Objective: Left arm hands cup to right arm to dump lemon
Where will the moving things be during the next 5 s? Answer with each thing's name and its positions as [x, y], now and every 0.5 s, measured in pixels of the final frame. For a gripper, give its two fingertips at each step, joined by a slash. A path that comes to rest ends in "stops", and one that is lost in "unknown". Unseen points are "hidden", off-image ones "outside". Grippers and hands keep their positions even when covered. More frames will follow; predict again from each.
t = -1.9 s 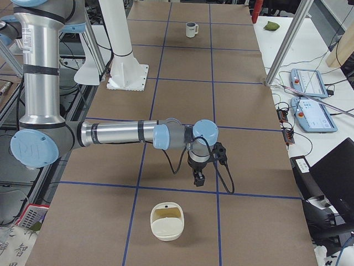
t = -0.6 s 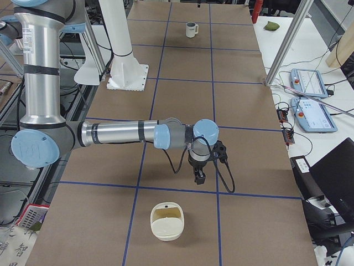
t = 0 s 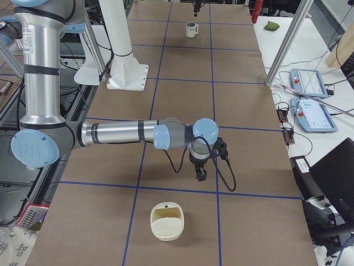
white mug: [191, 30] [191, 30] [191, 30] [191, 30] [192, 30] [194, 30] [200, 28] [206, 30] [209, 38] [211, 44] [214, 50]
robot's left gripper: [198, 14]/[195, 18] [196, 17]/[194, 22] [194, 20]/[192, 24] [192, 24]/[189, 28] [191, 27]/[189, 29] [193, 26]/[193, 27] [199, 22]/[199, 22] [203, 26]/[203, 27] [206, 35]/[207, 35] [209, 41]/[209, 41] [210, 46]/[211, 46]
robot's right gripper: [192, 159]/[198, 177] [194, 158]/[200, 176] [193, 158]/[200, 176] [193, 158]/[200, 176] [193, 158]/[200, 176] [193, 158]/[199, 176] [194, 156]/[201, 173] [201, 144]/[209, 161] [217, 123]/[226, 137] [223, 99]/[231, 110] [211, 78]/[218, 88]

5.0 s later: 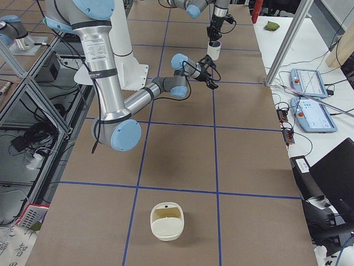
white mug: [214, 50] [213, 51] [209, 53] [205, 55] [202, 57] [201, 58] [200, 58] [199, 58] stops
robot's left gripper: [210, 46]/[211, 46] [210, 46]/[210, 46] [205, 48]/[205, 48] [200, 50]/[201, 51] [198, 52]/[199, 53] [198, 53]/[198, 53] [197, 52]/[198, 53] [195, 53]/[196, 53] [194, 52]/[194, 53] stops
robot's right gripper: [211, 78]/[218, 88] [196, 67]/[202, 75] [193, 62]/[198, 70] [195, 59]/[199, 67] stops

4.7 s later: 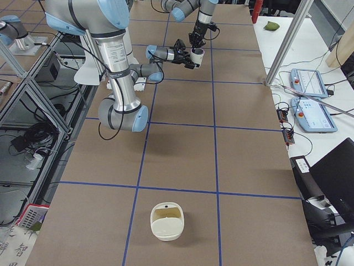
white mug: [196, 58] [196, 58] [197, 58] [199, 60] [201, 61] [204, 68] [208, 89] [206, 108] [204, 128] [201, 147] [190, 160]
yellow-green lemon: hidden hidden hidden hidden hidden hidden hidden hidden hidden [200, 149] [189, 162]
robot's left gripper: [193, 53]/[193, 53] [193, 53]/[193, 53] [192, 53]/[193, 53] [191, 45]/[198, 49] [199, 33]/[209, 37] [202, 33]/[212, 37] [202, 34]/[212, 39] [202, 36]/[212, 40] [202, 37]/[211, 41] stops
robot's right gripper: [195, 58]/[199, 66] [195, 58]/[199, 66] [196, 59]/[199, 66] [196, 59]/[199, 66] [198, 58]/[201, 66] [205, 66]/[208, 76] [207, 88]/[210, 99] [211, 107]/[215, 119] [211, 126]/[212, 140] [202, 144]/[203, 160] [185, 165]/[185, 183]

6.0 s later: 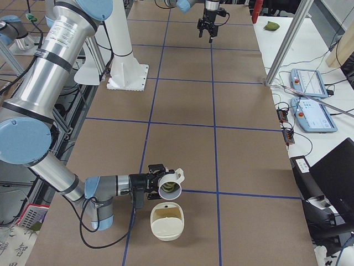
white mug: [170, 186] [170, 189] [170, 193] [170, 194] [171, 194] [171, 195] [169, 196] [167, 197] [171, 193] [181, 183] [194, 163]
yellow-green lemon: [169, 187] hidden hidden hidden hidden hidden hidden [164, 217] stops
robot's left gripper: [201, 38]/[210, 43] [202, 38]/[211, 42] [202, 37]/[211, 42] [202, 37]/[211, 42] [202, 37]/[211, 41] [204, 34]/[214, 39] [205, 32]/[215, 36] stops
robot's right gripper: [175, 172]/[173, 189] [176, 176]/[172, 188] [177, 182]/[173, 191] [175, 188]/[171, 193] [178, 188]/[174, 189] [178, 189]/[174, 188] [174, 193]/[171, 189] [173, 195]/[170, 188] [173, 194]/[170, 185] [184, 182]/[180, 178] [202, 160]/[196, 163]

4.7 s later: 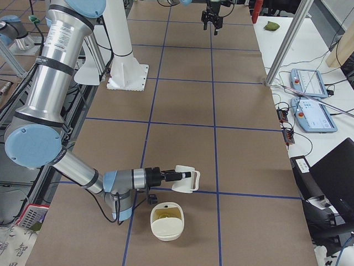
white mug: [185, 179] [202, 151] [214, 125] [214, 101] [212, 83] [208, 73] [204, 65] [201, 61] stops
robot's left gripper: [206, 31]/[215, 35] [206, 31]/[215, 35] [206, 32]/[215, 36] [205, 33]/[214, 38] [205, 38]/[214, 44] [201, 43]/[209, 49] [199, 47]/[205, 52] [200, 47]/[205, 52] [199, 48]/[204, 52] [197, 47]/[202, 51] [195, 49]/[199, 53]
robot's right gripper: [192, 174]/[187, 172] [209, 145]/[203, 152] [222, 114]/[217, 128] [221, 96]/[219, 110] [213, 81]/[213, 92] [210, 72]/[210, 80] [204, 66]/[205, 73] [202, 61]/[203, 69] stops

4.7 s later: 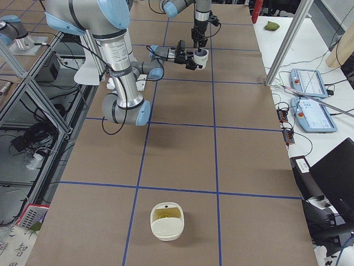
white mug: [201, 59] [201, 59] [200, 59] [200, 59] [200, 59] [200, 59] [202, 55] [206, 47] [210, 39] [207, 33] [204, 29]
robot's left gripper: [196, 48]/[200, 52] [195, 50]/[198, 53] [195, 51]/[198, 53] [195, 51]/[198, 54] [195, 51]/[198, 54] [196, 52]/[197, 52] [197, 52]/[197, 52] [202, 44]/[202, 45] [207, 32]/[207, 32] [204, 27]/[204, 27] [201, 22]/[201, 23]
robot's right gripper: [202, 59]/[203, 67] [202, 59]/[203, 67] [202, 59]/[202, 68] [202, 60]/[202, 68] [202, 60]/[202, 68] [201, 60]/[201, 68] [200, 59]/[200, 68] [197, 61]/[197, 70] [196, 70]/[198, 78] [206, 85]/[209, 93] [217, 105]/[220, 115]

